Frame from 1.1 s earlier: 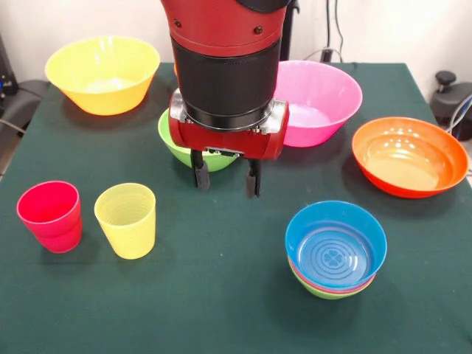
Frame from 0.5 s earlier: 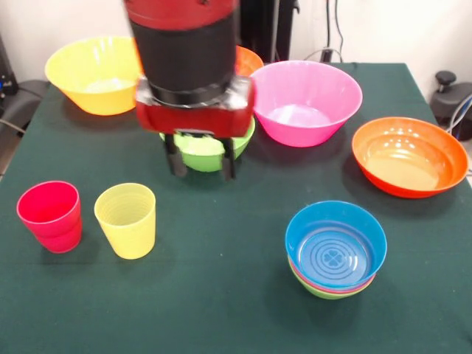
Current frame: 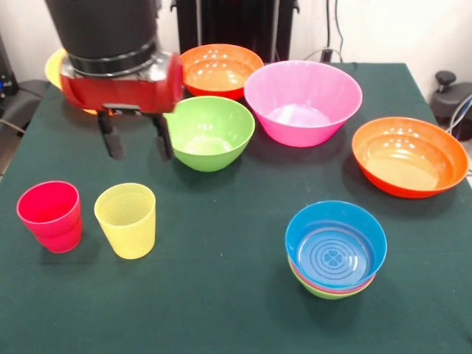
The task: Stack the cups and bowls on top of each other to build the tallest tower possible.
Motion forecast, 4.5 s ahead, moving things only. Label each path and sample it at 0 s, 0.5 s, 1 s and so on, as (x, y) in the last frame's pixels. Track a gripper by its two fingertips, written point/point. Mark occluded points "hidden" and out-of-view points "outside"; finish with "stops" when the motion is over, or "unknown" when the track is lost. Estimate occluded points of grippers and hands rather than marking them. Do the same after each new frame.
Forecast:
gripper: (161, 159)/(126, 156) (148, 139)/(115, 137) (167, 128)/(133, 127) (181, 128)/(149, 129) (183, 128)/(151, 129) (187, 116)/(156, 118) (182, 109)/(154, 111) (172, 122)/(144, 124) (180, 132)/(154, 135) (192, 136)/(167, 140)

